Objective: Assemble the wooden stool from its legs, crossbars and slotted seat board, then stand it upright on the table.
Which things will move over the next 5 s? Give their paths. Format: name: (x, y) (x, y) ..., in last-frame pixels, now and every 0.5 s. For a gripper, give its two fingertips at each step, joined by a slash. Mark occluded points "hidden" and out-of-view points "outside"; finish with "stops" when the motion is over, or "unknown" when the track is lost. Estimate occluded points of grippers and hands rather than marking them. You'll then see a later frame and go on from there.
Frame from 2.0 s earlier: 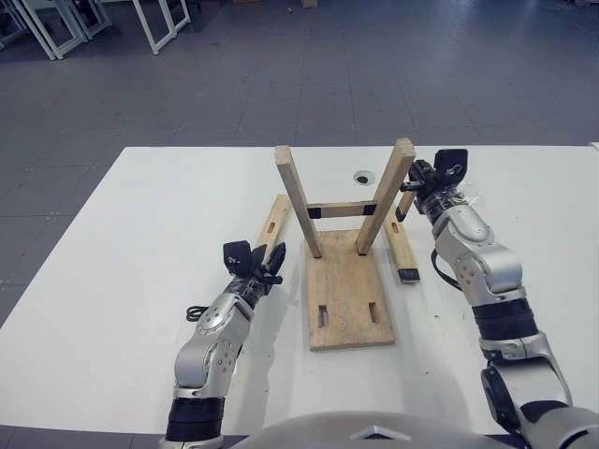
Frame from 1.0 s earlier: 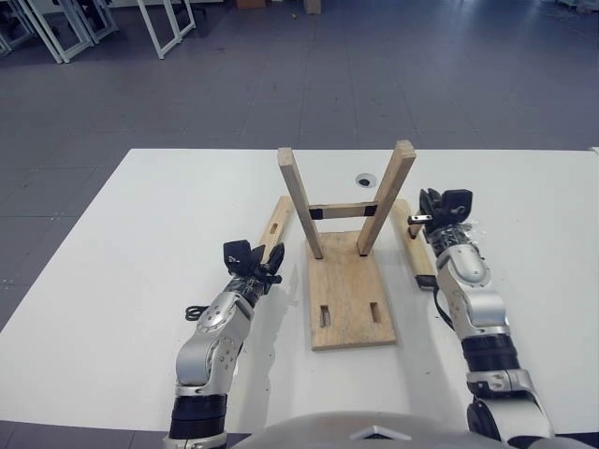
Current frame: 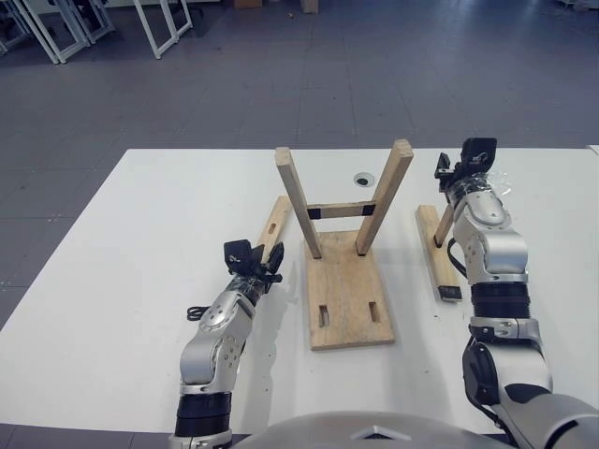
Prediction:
wooden leg with slot: (437, 252) (440, 251) (435, 251) (480, 124) (367, 157) (307, 181) (337, 193) (327, 214) (318, 235) (293, 244) (241, 207)
wooden crossbar with black ends: (447, 223) (451, 221) (444, 221) (529, 78) (432, 105) (386, 155) (415, 209) (402, 223) (391, 237) (362, 222) (299, 166)
left gripper: (264, 245)/(283, 242) (264, 250)/(283, 247) (263, 247)/(282, 244) (299, 242)/(312, 249) (309, 234)/(317, 239) (316, 220)/(322, 224) (321, 219)/(328, 223) (328, 234)/(335, 240) (337, 254)/(343, 265) (323, 262)/(325, 272) (284, 222)/(288, 231)
right gripper: (442, 153)/(467, 152) (452, 217)/(490, 214) (428, 271)/(449, 268) (473, 153)/(499, 156) (402, 205)/(417, 199) (344, 254)/(352, 239) (331, 278)/(340, 260) (325, 290)/(335, 272) (320, 303)/(330, 284) (319, 308)/(328, 289) (385, 240)/(397, 232)

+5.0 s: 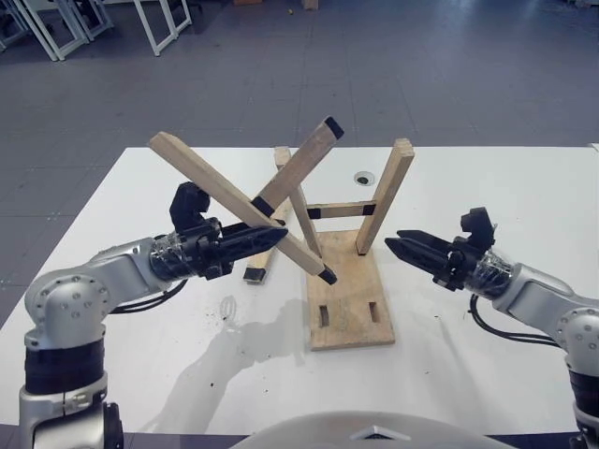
wooden stool seat with two legs: (346, 257) (346, 254) (343, 250) (342, 246) (343, 242) (340, 240) (338, 239) (336, 237) (333, 237) (329, 237) (328, 237)
wooden leg with slot: (241, 207) (258, 248) (270, 279) (284, 279) (292, 268) (295, 266) (298, 265) (296, 264) (286, 263) (277, 262) (271, 262)
wooden crossbar with black ends: (299, 166) (318, 227) (333, 277) (346, 283) (351, 278) (352, 274) (354, 270) (351, 268) (343, 270) (335, 271) (330, 272)
wooden leg with slot: (270, 237) (270, 237) (270, 237) (270, 237) (270, 237) (270, 237) (270, 237) (280, 217) (305, 169) (330, 121) (353, 98)
left gripper: (284, 222)/(288, 231) (292, 253)/(299, 273) (297, 276)/(305, 306) (308, 276)/(314, 304) (313, 270)/(317, 297) (292, 267)/(302, 284) (272, 264)/(287, 271) (260, 250)/(278, 252) (263, 220)/(280, 224) (266, 191)/(281, 197) (273, 175)/(287, 185)
right gripper: (385, 240)/(397, 232) (379, 266)/(394, 255) (372, 305)/(389, 290) (361, 309)/(379, 292) (347, 311)/(366, 292) (363, 295)/(382, 278) (379, 278)/(399, 264) (382, 247)/(400, 238) (367, 195)/(377, 193) (352, 143)/(354, 148) (341, 96)/(338, 107)

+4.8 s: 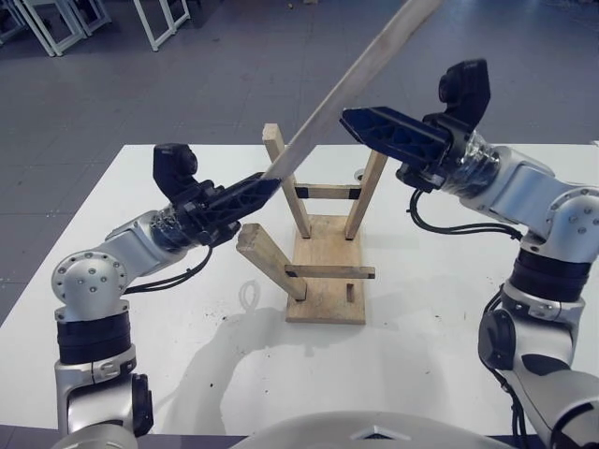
wooden stool seat with two legs: (328, 237) (328, 237) (328, 237) (328, 237) (328, 237) (328, 238) (329, 232) (330, 225) (330, 218) stops
wooden leg with slot: (271, 262) (271, 262) (271, 262) (271, 262) (274, 262) (277, 263) (277, 253) (276, 240) (275, 228) stops
wooden crossbar with black ends: (330, 272) (330, 272) (330, 272) (330, 272) (333, 272) (335, 271) (333, 263) (329, 253) (326, 242) stops
wooden leg with slot: (345, 92) (365, 109) (419, 80) (437, 233) (426, 247) (414, 262) (402, 258) (390, 250) (379, 242) (373, 239) (373, 239)
left gripper: (268, 173)/(282, 181) (280, 179)/(294, 193) (261, 142)/(268, 144) (234, 176)/(253, 174) (238, 184)/(257, 182) (242, 193)/(262, 191) (266, 195)/(285, 200) (296, 195)/(312, 209) (325, 195)/(339, 218) (319, 187)/(341, 207) (290, 195)/(314, 212)
right gripper: (343, 111)/(341, 121) (338, 73)/(334, 87) (407, 33)/(401, 50) (405, 232)/(410, 217) (393, 254)/(395, 233) (381, 275)/(381, 248) (370, 272)/(371, 245) (360, 262)/(363, 236) (349, 252)/(355, 228) (346, 253)/(351, 230) (346, 255)/(350, 232)

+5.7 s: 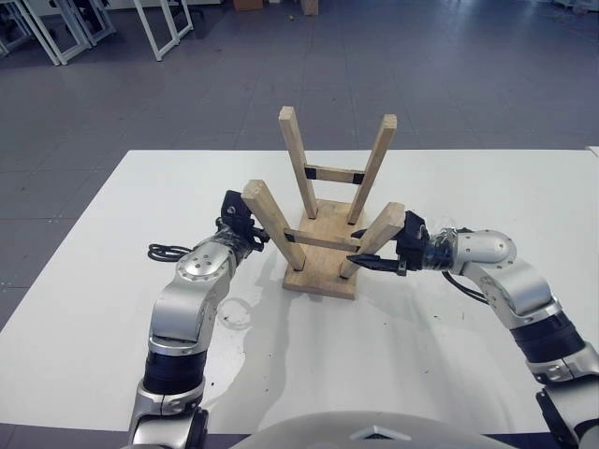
wooden stool seat with two legs: (330, 216) (329, 215) (330, 213) (335, 213) (338, 214) (341, 222) (348, 224) (348, 228) (349, 254) (345, 276) (341, 271)
wooden leg with slot: (273, 224) (274, 223) (274, 222) (275, 219) (270, 214) (261, 199) (267, 188) (270, 188) (275, 205) (279, 254) (283, 268)
wooden crossbar with black ends: (324, 240) (324, 238) (324, 237) (323, 236) (312, 236) (282, 230) (277, 221) (277, 220) (273, 238) (274, 253) (279, 255)
wooden leg with slot: (373, 239) (375, 235) (376, 233) (372, 236) (355, 245) (297, 256) (276, 251) (272, 251) (252, 267) (254, 242) (263, 227)
left gripper: (245, 213)/(268, 227) (220, 227)/(247, 234) (201, 240)/(232, 241) (204, 249)/(235, 250) (206, 256)/(236, 257) (192, 226)/(224, 232) (207, 192)/(233, 217) (262, 217)/(272, 255) (277, 244)/(276, 267) (272, 207)/(269, 208) (224, 213)/(222, 210)
right gripper: (346, 257)/(351, 235) (387, 263)/(393, 238) (416, 241)/(422, 218) (397, 107)/(404, 99) (363, 52)/(375, 47) (353, 125)/(377, 105) (435, 83)/(448, 71) (423, 219)/(428, 194) (384, 256)/(377, 238) (378, 220)/(383, 228) (408, 242)/(416, 236)

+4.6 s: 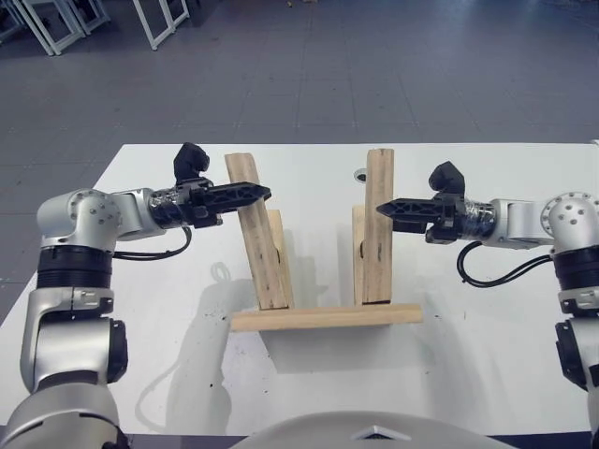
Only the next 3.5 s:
wooden stool seat with two legs: (343, 276) (341, 269) (341, 269) (345, 268) (349, 265) (348, 255) (344, 232) (340, 209)
wooden leg with slot: (281, 262) (284, 269) (284, 269) (291, 266) (295, 264) (293, 253) (286, 229) (278, 204)
wooden crossbar with black ends: (276, 253) (280, 255) (280, 255) (286, 253) (291, 251) (288, 247) (281, 239) (275, 231)
wooden leg with slot: (257, 232) (265, 225) (265, 225) (274, 221) (279, 217) (278, 221) (274, 237) (269, 253)
left gripper: (271, 195)/(270, 190) (212, 218)/(211, 215) (253, 297)/(261, 340) (259, 287)/(263, 327) (266, 281)/(270, 314) (269, 267)/(276, 284) (261, 229)/(268, 229) (253, 192)/(260, 174)
right gripper: (376, 209)/(385, 223) (416, 251)/(424, 239) (393, 350)/(395, 297) (383, 332)/(390, 295) (377, 319)/(386, 292) (378, 294)/(385, 275) (378, 240)/(386, 238) (377, 185)/(386, 200)

